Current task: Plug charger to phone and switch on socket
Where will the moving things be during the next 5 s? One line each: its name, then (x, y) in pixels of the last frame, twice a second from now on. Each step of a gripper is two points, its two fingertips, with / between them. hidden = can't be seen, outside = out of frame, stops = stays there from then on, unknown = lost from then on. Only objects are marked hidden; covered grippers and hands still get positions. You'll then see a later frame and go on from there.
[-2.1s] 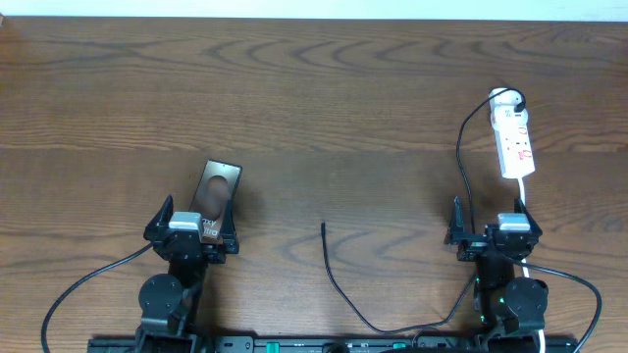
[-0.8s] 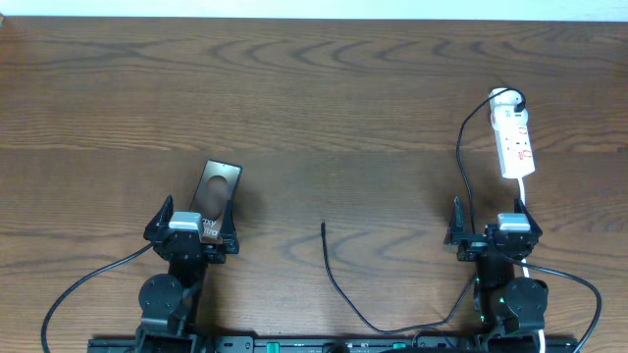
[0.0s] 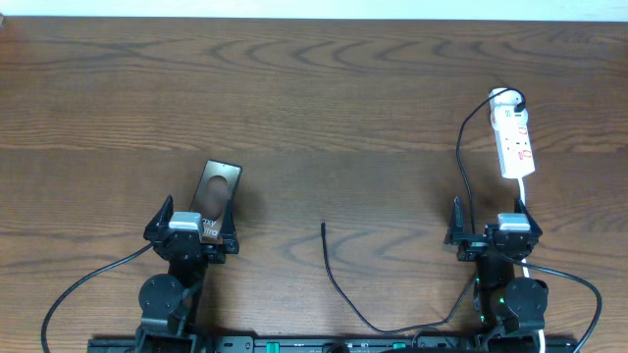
robot's left gripper: (176, 199)/(228, 203) (176, 199)/(228, 203) (175, 200)/(228, 204) (175, 170)/(228, 175) (188, 185)/(237, 194) (194, 191)/(238, 198) (194, 189)/(240, 197) (217, 190)/(218, 190) (192, 182)/(239, 192) (196, 192)/(240, 202) (186, 191)/(230, 199)

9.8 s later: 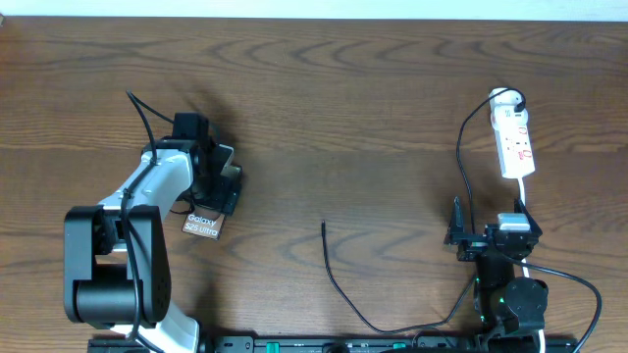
Galaxy smartphone: (213, 199) (211, 198) (211, 198) (211, 198) (211, 198) (211, 198) (211, 198) (212, 199) (217, 196) (222, 192) (244, 182)
robot's left gripper: (195, 194)/(231, 205) (197, 195)/(230, 204) (198, 195)/(228, 204) (198, 195)/(228, 204) (198, 195)/(228, 204) (198, 195)/(228, 204) (198, 195)/(228, 204) (198, 200)/(228, 208) (199, 194)/(229, 202) (201, 187)/(232, 192) (232, 185)/(259, 182)

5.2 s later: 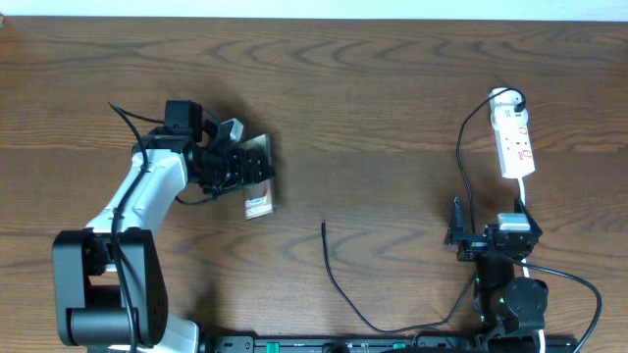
Galaxy smartphone: (257, 176) (281, 169) (287, 169) (289, 167) (291, 165) (291, 163) (289, 163) (282, 166) (268, 170) (262, 170) (260, 170)
robot's left gripper: (249, 179)/(273, 171) (274, 177)/(287, 152) (285, 179)/(290, 146) (290, 180)/(292, 143) (291, 180)/(292, 143) (291, 180)/(292, 143) (291, 180)/(291, 142) (281, 179)/(286, 144) (263, 179)/(273, 147) (259, 179)/(269, 148) (254, 179)/(264, 148)
robot's right gripper: (458, 199)/(514, 200) (458, 199)/(514, 200) (458, 199)/(514, 200) (458, 199)/(514, 200) (458, 199)/(514, 200) (458, 199)/(514, 200) (458, 199)/(514, 200) (454, 197)/(510, 194) (436, 203)/(489, 192) (407, 170)/(447, 155) (378, 143)/(393, 149)

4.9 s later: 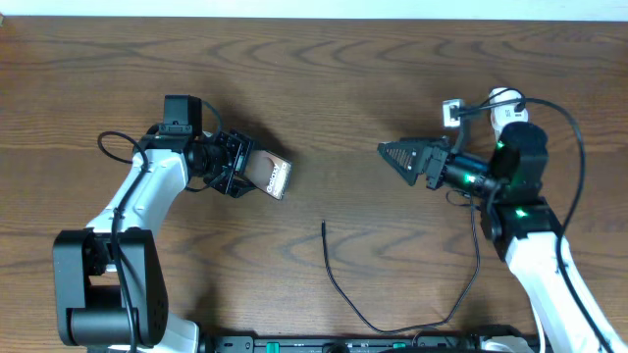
Galaxy smartphone: (259, 170) (262, 170) (274, 174) (287, 178) (301, 183) (307, 182) (308, 182) (309, 182) (309, 182) (316, 176) (330, 128)
robot's left gripper: (255, 179)/(265, 148) (257, 182)/(265, 150) (269, 187)/(277, 154) (281, 191)/(289, 159) (298, 197)/(308, 164) (304, 197)/(313, 164) (306, 197)/(315, 164) (306, 197)/(315, 164) (306, 198)/(315, 163) (294, 187)/(305, 145) (263, 139)/(269, 97)
robot's right gripper: (379, 146)/(397, 143) (356, 152)/(369, 159) (317, 175)/(333, 180) (302, 184)/(323, 187) (300, 184)/(321, 187) (299, 187)/(320, 191) (303, 188)/(316, 190) (309, 188)/(312, 189) (311, 188)/(311, 188) (319, 178)/(319, 178) (335, 125)/(335, 125)

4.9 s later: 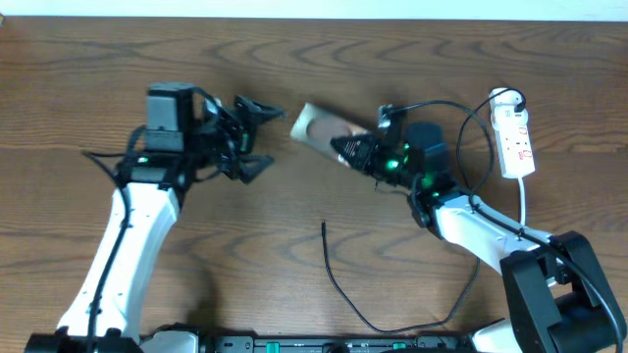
Galaxy smartphone: (332, 135) (326, 99) (302, 101) (280, 112) (272, 119) (270, 120) (272, 119) (276, 115) (277, 115) (269, 113) (255, 109)
robot's left gripper: (270, 149)/(278, 106) (253, 107)/(256, 74) (253, 103)/(258, 76) (251, 99)/(258, 71) (256, 97)/(265, 70) (257, 90)/(262, 76) (266, 88)/(270, 79) (269, 85)/(271, 81) (269, 84)/(270, 83) (271, 84)/(272, 83) (246, 78)/(247, 77)
robot's right gripper: (334, 137)/(334, 138) (329, 106)/(329, 106) (306, 110)/(306, 110) (282, 124)/(282, 125) (273, 128)/(273, 129) (272, 129)/(271, 130) (273, 128)/(273, 128) (275, 125)/(275, 126) (275, 126)/(274, 126) (277, 118)/(267, 138) (286, 107)/(270, 137)

